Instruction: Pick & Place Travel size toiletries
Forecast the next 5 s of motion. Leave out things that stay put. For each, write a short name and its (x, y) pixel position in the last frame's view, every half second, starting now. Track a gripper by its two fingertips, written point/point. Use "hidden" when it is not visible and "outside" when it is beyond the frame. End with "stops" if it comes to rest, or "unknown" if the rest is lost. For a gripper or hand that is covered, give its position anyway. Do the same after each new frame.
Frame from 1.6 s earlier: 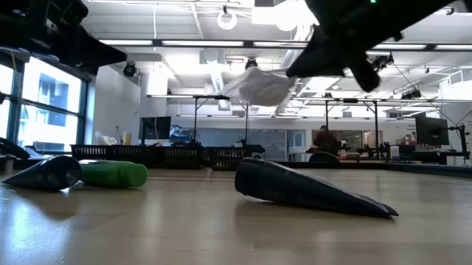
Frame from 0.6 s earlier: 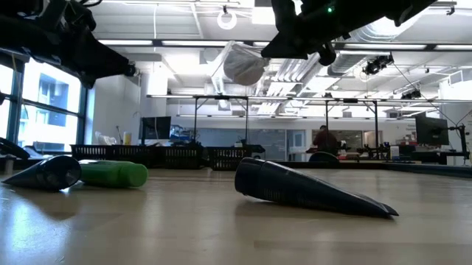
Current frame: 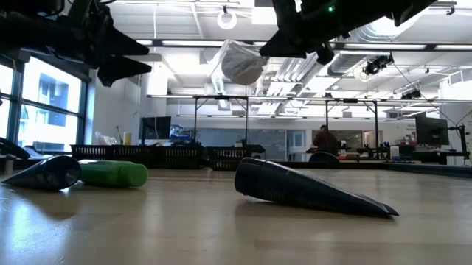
white item in clear plastic bag: (240, 63) (237, 59) (235, 54) (235, 54) (235, 54) (235, 54) (235, 55) (235, 55) (223, 52) (172, 49) (139, 75)
robot's left gripper: (152, 69)/(150, 52) (176, 68)/(174, 47) (206, 70)/(209, 50) (234, 72)/(241, 53) (236, 71)/(242, 57) (237, 69)/(241, 60) (238, 68)/(240, 62) (238, 68)/(240, 63) (233, 62)/(235, 57) (171, 55)/(175, 55) (133, 75)/(138, 77)
robot's right gripper: (262, 53)/(262, 53) (257, 46)/(257, 46) (254, 43)/(254, 43) (253, 42)/(253, 42) (253, 42)/(253, 43) (253, 43)/(253, 43) (253, 43)/(253, 43) (250, 38)/(255, 42) outside/(286, 13) (286, 3)/(298, 13) (286, 11)/(298, 21)

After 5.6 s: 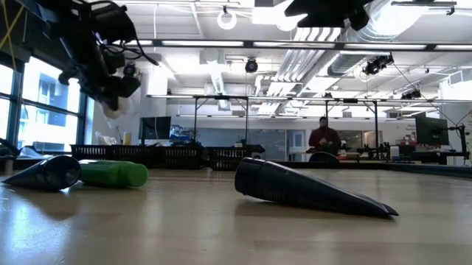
white item in clear plastic bag: (117, 107) (118, 109) (113, 124) (114, 131) (119, 134) (124, 135) stops
robot's left gripper: (110, 106)/(115, 108) (111, 108)/(117, 109) (108, 120)/(114, 121) (104, 136)/(109, 138) (98, 131)/(111, 136) (108, 116)/(121, 122) (113, 121)/(126, 126) (116, 116)/(129, 120) (130, 119)/(132, 120) (126, 127)/(126, 127) (134, 121)/(134, 121)
robot's right gripper: (286, 15)/(298, 24) (286, 18)/(298, 26) (286, 19)/(298, 28) (285, 18)/(297, 28) (285, 18)/(297, 27) (285, 18)/(297, 28) (285, 19)/(297, 28) (285, 19)/(297, 28) (285, 19)/(297, 28) (286, 23)/(298, 31) (283, 30)/(294, 38)

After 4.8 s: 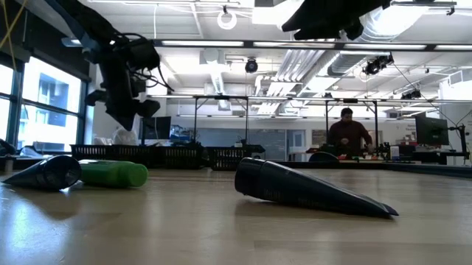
robot's left gripper: (129, 129)/(129, 129) (142, 93)/(142, 93) (145, 112)/(145, 112) (138, 127)/(138, 127) (138, 127)/(138, 127) (151, 112)/(151, 112) (140, 97)/(140, 97) (146, 63)/(146, 63) (133, 56)/(133, 56) (125, 39)/(125, 39) (124, 40)/(124, 40)
robot's right gripper: (284, 29)/(295, 37) (284, 32)/(295, 39) (285, 36)/(295, 43) (285, 37)/(295, 43) (286, 38)/(296, 44) (285, 38)/(295, 44) (286, 43)/(295, 49) (283, 39)/(292, 48) (282, 39)/(292, 49) (282, 38)/(292, 49) outside/(285, 12)

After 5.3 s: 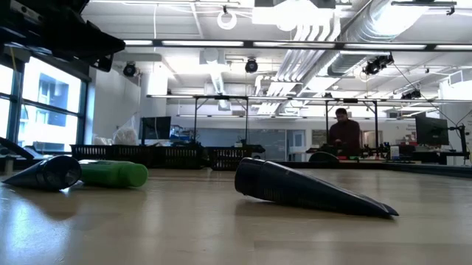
robot's left gripper: (124, 43)/(124, 43) (123, 44)/(123, 44) (122, 51)/(122, 51) (121, 53)/(121, 53) (120, 56)/(120, 56) stops
robot's right gripper: outside outside/(241, 18) (249, 116)/(260, 136) (245, 138)/(257, 150) (243, 160)/(256, 168) (246, 186)/(259, 191) (246, 186)/(257, 190) (246, 187)/(256, 190) (244, 185)/(258, 191) (242, 184)/(257, 191) (240, 183)/(255, 189)

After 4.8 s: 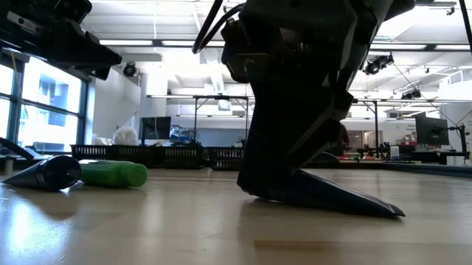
dark blue squeeze tube: (313, 190) (313, 190) (313, 190) (289, 172) (232, 122) (220, 92) (224, 93) (229, 104) (232, 122) (229, 145) (228, 159)
robot's left gripper: (120, 58)/(120, 58) (120, 58)/(120, 58) (120, 58)/(120, 58) (120, 58)/(120, 58) (120, 58)/(120, 58) (122, 62)/(122, 62) (124, 62)/(124, 62) (130, 66)/(130, 66) stops
robot's right gripper: (242, 184)/(256, 191) (240, 183)/(255, 189) (243, 184)/(252, 188) (242, 184)/(250, 187) (192, 111)/(202, 119) (196, 69)/(203, 73) (208, 80)/(214, 84) (217, 91)/(221, 94) (221, 112)/(224, 115) (219, 113)/(224, 116) (229, 71)/(232, 76)

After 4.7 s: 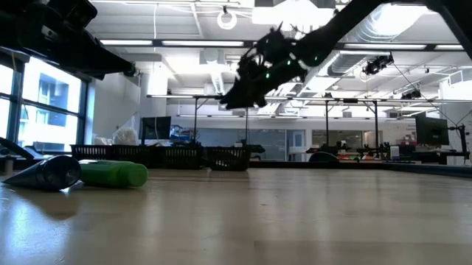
robot's left gripper: (132, 66)/(132, 66) (132, 66)/(132, 66) (131, 65)/(131, 65) (130, 67)/(130, 67) (129, 68)/(129, 68) (129, 68)/(129, 68) (130, 65)/(130, 65) (147, 58)/(147, 58) (162, 90)/(162, 90) (161, 95)/(161, 95) (150, 113)/(150, 113)
robot's right gripper: (221, 104)/(227, 109) (235, 56)/(236, 59) (231, 36)/(231, 36) (232, 43)/(232, 43) (291, 22)/(291, 22) (334, 14)/(334, 14) (355, 1)/(355, 1) (351, 7)/(351, 7) (352, 7)/(351, 7) (352, 14)/(352, 14) (352, 16)/(351, 16)

